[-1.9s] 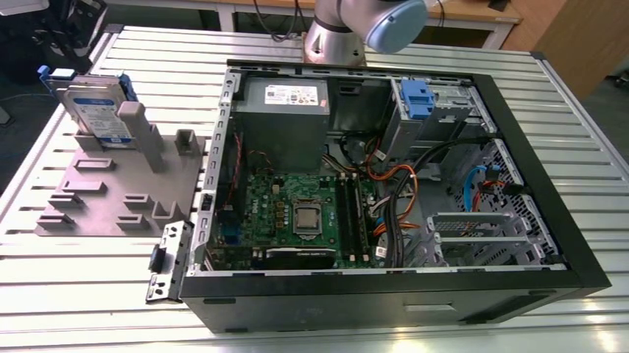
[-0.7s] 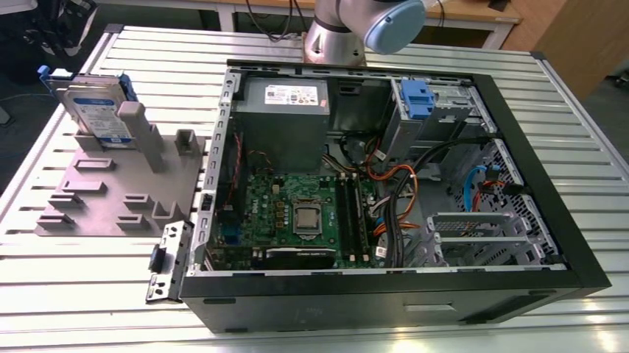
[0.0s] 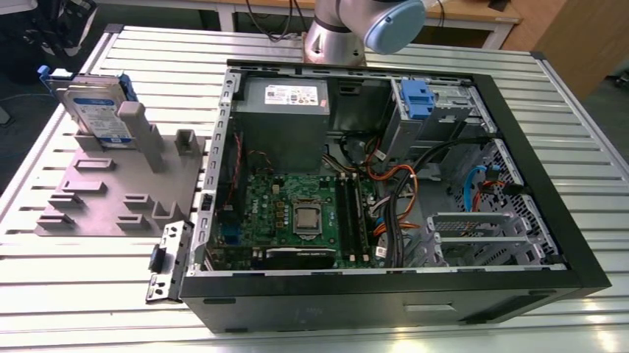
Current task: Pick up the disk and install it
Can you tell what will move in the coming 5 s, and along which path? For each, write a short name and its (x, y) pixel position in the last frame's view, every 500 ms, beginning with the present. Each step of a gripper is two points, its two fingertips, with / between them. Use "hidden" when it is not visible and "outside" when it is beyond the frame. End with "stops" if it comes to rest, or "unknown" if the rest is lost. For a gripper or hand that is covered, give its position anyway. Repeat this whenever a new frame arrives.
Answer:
gripper: (82, 69)/(81, 69) (76, 68)/(76, 68) (66, 67)/(66, 67) (60, 67)/(60, 67) stops

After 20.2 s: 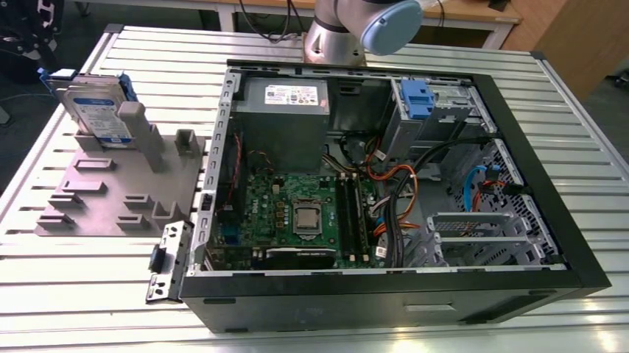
gripper: (57, 69)/(57, 69) (59, 69)/(58, 69) (58, 69)/(58, 69) (60, 69)/(57, 71) (66, 63)/(53, 74) stops

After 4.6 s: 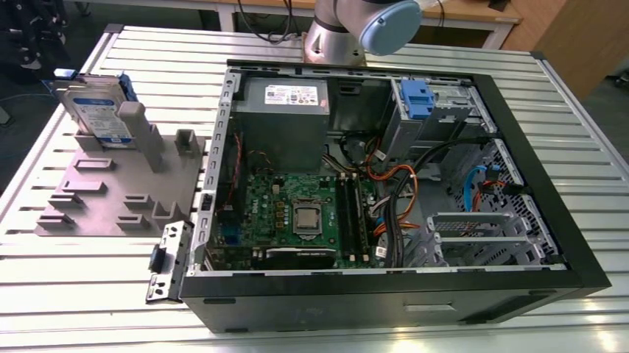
gripper: (68, 63)/(53, 79) (69, 65)/(55, 81) (71, 65)/(57, 81) (70, 67)/(57, 83) (71, 69)/(58, 85) (73, 72)/(60, 88) (75, 77)/(63, 93) (77, 81)/(66, 98) (79, 84)/(68, 100) stops

